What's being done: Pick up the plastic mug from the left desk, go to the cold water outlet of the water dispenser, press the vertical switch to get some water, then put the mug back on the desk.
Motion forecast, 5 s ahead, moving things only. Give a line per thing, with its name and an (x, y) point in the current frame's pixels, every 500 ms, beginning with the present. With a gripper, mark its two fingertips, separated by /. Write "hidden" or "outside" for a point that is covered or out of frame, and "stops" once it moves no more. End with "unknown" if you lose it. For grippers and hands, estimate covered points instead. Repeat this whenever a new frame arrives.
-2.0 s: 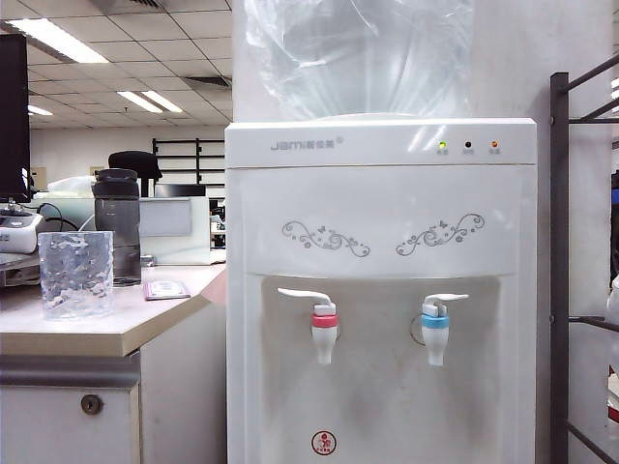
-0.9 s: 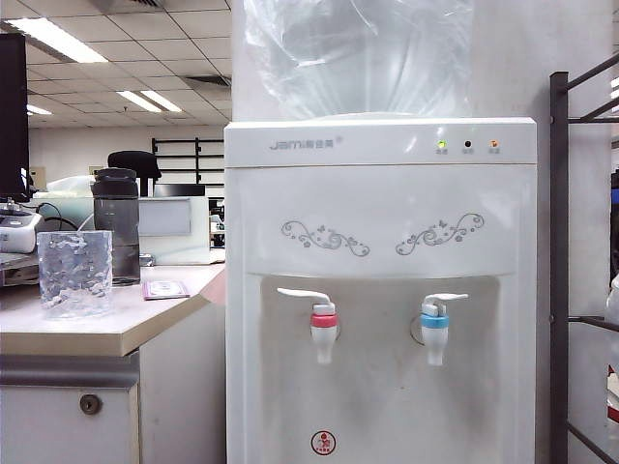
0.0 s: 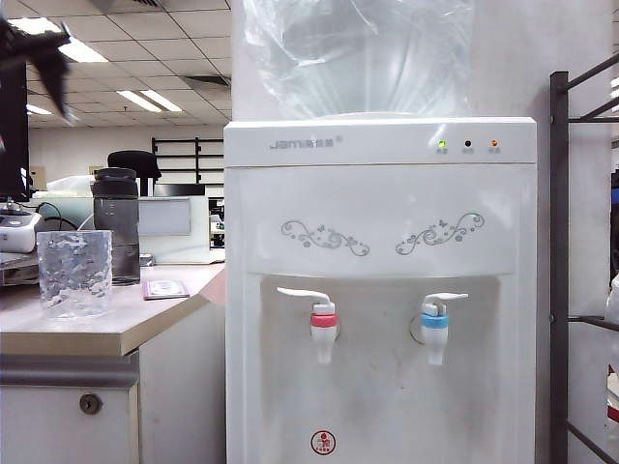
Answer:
clear textured plastic mug: (75, 275) (76, 275) (78, 275) (76, 274) (82, 264) (99, 264) (112, 271) (112, 271) (112, 271) (112, 271) (122, 265)
robot's left gripper: (9, 131)/(48, 116) (23, 227)/(85, 203) (40, 258)/(64, 249) (37, 260)/(55, 254) (48, 263)/(48, 263) (66, 225)/(67, 225) (67, 206)/(108, 196) (59, 241)/(100, 225) (63, 221)/(98, 210) (63, 234)/(100, 228) (88, 255)/(112, 251)

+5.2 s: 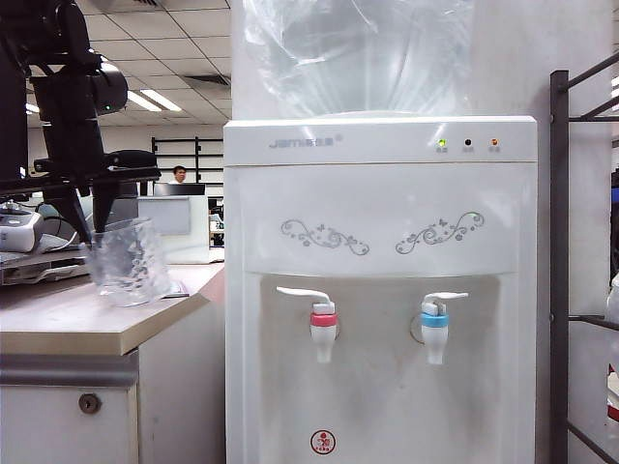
clear textured plastic mug: (127, 262) (129, 261) (131, 260) (115, 247) (104, 234) (101, 247) (106, 269) stops
robot's left gripper: (93, 253)/(98, 252) (92, 250)/(108, 248) (104, 262)/(105, 262) (87, 255)/(88, 255) (86, 225)/(87, 224) (74, 247)/(75, 246) (82, 230)/(93, 226) outside/(19, 166) (52, 180)/(54, 181) (24, 261)/(46, 260) outside/(63, 269)

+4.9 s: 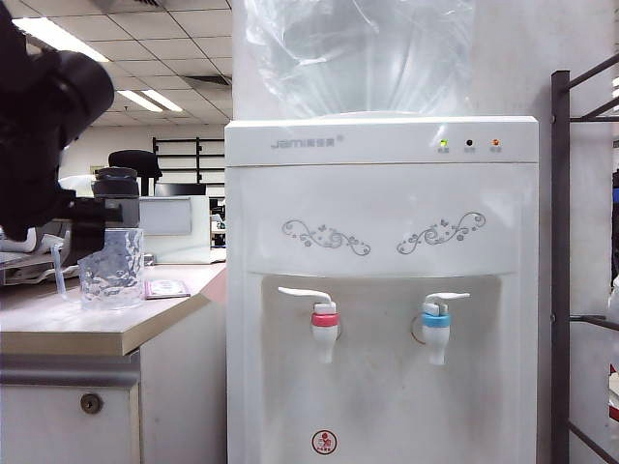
clear textured plastic mug: (106, 269) (110, 268) (117, 268) (118, 268) (122, 267) (138, 265) (147, 264) (159, 263) (159, 263) (157, 263) (151, 264)
robot's left gripper: outside/(65, 263) outside/(44, 278) outside/(59, 285) outside/(51, 283) outside/(63, 286) (30, 284)/(86, 282) (38, 272)/(93, 273) (51, 262)/(105, 260) (66, 272)/(121, 274) (70, 257)/(126, 255) (58, 261)/(107, 259)

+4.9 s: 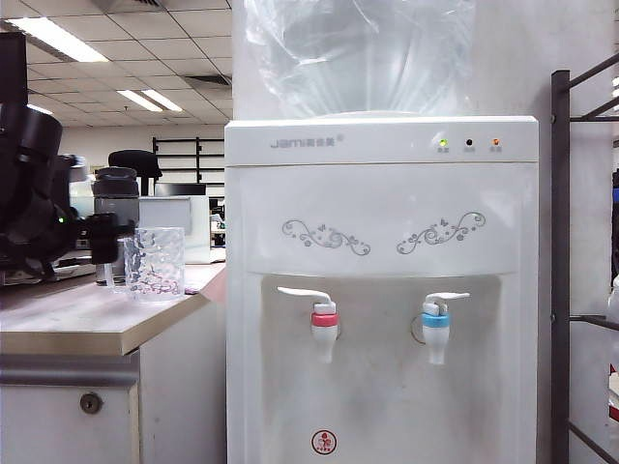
clear textured plastic mug: (151, 264) (150, 264) (154, 264) (151, 264) (149, 264) (142, 250) (124, 176) (191, 184) (259, 192) (322, 225) (349, 292)
robot's left gripper: (53, 262)/(104, 258) (63, 261)/(109, 261) (82, 264)/(125, 265) (103, 274)/(123, 274) (119, 260)/(121, 260) (117, 247)/(117, 247) (60, 138)/(61, 138) (88, 81)/(88, 81) (206, 181)/(207, 181) (301, 258)/(302, 258) (306, 258)/(307, 258)

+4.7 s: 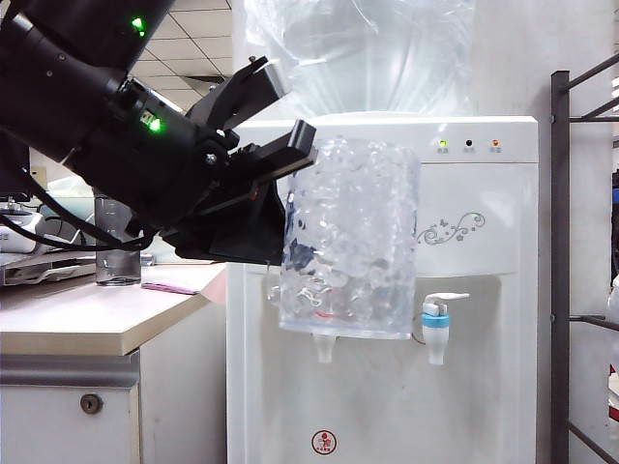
clear textured plastic mug: (346, 239) (351, 327) (379, 381) (423, 395) (429, 408) (429, 406) (433, 409) (443, 417) (453, 409) (455, 403) (453, 414)
robot's left gripper: (305, 258)/(306, 258) (307, 280)/(308, 280) (344, 362)/(345, 362) (369, 395)/(370, 395) (368, 410)/(368, 410) (376, 363)/(377, 363) (365, 403)/(366, 403) (374, 404)/(375, 404) (376, 401)/(377, 401) (383, 383)/(384, 383) (382, 429)/(383, 428)
robot's right gripper: outside outside outside outside outside outside outside outside outside outside (603, 26)/(605, 27)

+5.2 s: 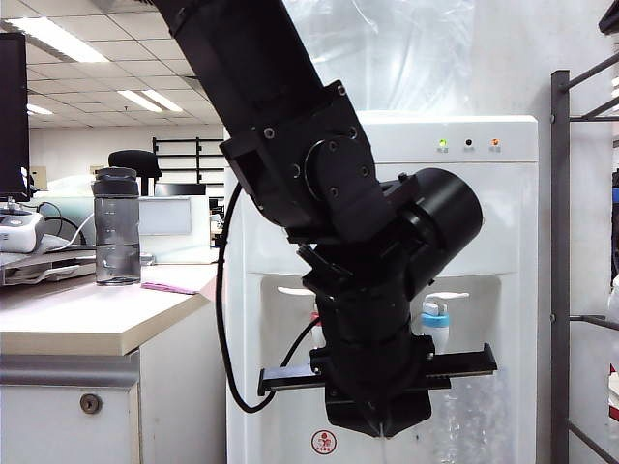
clear textured plastic mug: (451, 422) (449, 423) (434, 407) stops
robot's left gripper: (382, 431)/(383, 431) (378, 431)/(379, 431) (366, 403)/(367, 403) stops
robot's right gripper: (603, 26)/(605, 27) (599, 17)/(601, 18) (598, 11)/(600, 13) (593, 36)/(595, 37) (561, 166)/(563, 167) (504, 210)/(506, 211) (466, 222)/(468, 223) (466, 239)/(467, 240) (464, 234)/(465, 235) (465, 236)/(464, 232) (471, 239)/(471, 238)

